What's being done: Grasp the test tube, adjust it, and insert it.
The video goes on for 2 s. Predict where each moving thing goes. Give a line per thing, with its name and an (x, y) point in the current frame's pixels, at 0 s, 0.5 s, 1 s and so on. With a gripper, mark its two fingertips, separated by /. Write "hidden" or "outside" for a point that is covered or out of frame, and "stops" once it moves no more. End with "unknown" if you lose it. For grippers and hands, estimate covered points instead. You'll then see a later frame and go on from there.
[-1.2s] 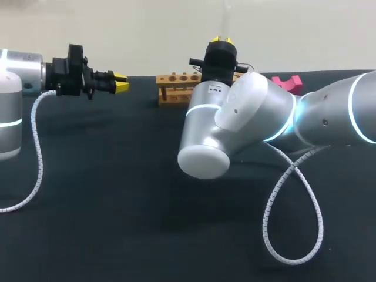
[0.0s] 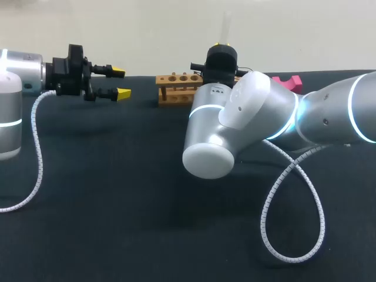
clear test tube: (223, 47) (221, 52) (219, 57) (218, 61) (217, 65)
right gripper: (218, 44)/(228, 45) (216, 48)/(226, 49) (214, 52)/(224, 53) (213, 53)/(225, 55) (212, 55)/(225, 57)

